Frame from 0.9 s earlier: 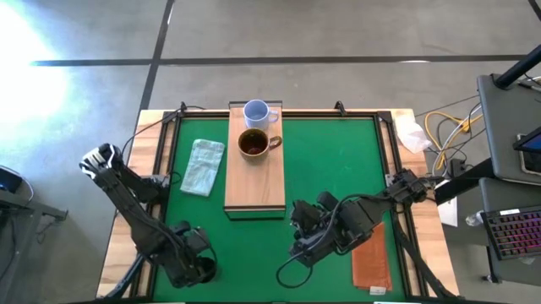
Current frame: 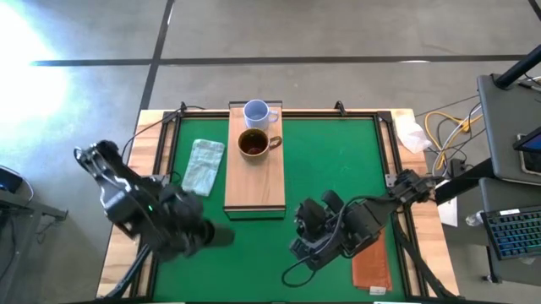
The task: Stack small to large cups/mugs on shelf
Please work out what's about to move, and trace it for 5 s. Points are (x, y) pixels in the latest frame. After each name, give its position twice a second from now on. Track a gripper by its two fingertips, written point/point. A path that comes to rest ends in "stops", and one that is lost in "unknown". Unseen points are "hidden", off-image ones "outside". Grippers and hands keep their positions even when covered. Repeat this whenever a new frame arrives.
small dark cup: (218, 236) (242, 180) (252, 182) stops
robot's left gripper: (206, 223)/(206, 223) (231, 169)/(231, 169) (245, 170)/(245, 170) (246, 171)/(246, 171) (248, 171)/(248, 171) (247, 168)/(250, 174) (243, 165)/(246, 170) (234, 167)/(234, 173) (195, 169)/(193, 176) (191, 165)/(190, 170) (207, 178)/(208, 183)
robot's right gripper: (296, 224)/(300, 219) (302, 188)/(302, 188) (275, 187)/(275, 187) (268, 188)/(268, 188) (265, 189)/(265, 189) (262, 192)/(262, 192) (263, 191)/(263, 191) (288, 168)/(288, 168) (341, 180)/(341, 180) (348, 169)/(348, 169) (339, 171)/(339, 170)

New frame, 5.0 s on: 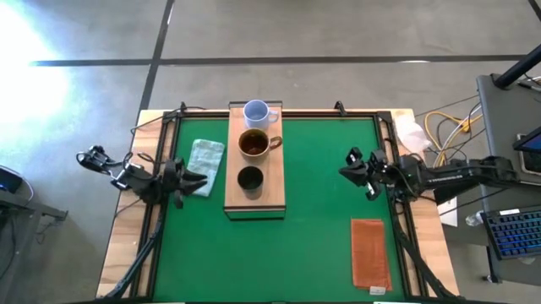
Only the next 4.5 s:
robot's left gripper: (207, 178)/(208, 183) (193, 161)/(194, 165) (202, 168)/(204, 172) (205, 170)/(207, 173) stops
robot's right gripper: (339, 171)/(339, 170) (345, 165)/(345, 165) (351, 163)/(351, 163) (347, 159)/(347, 159) stops

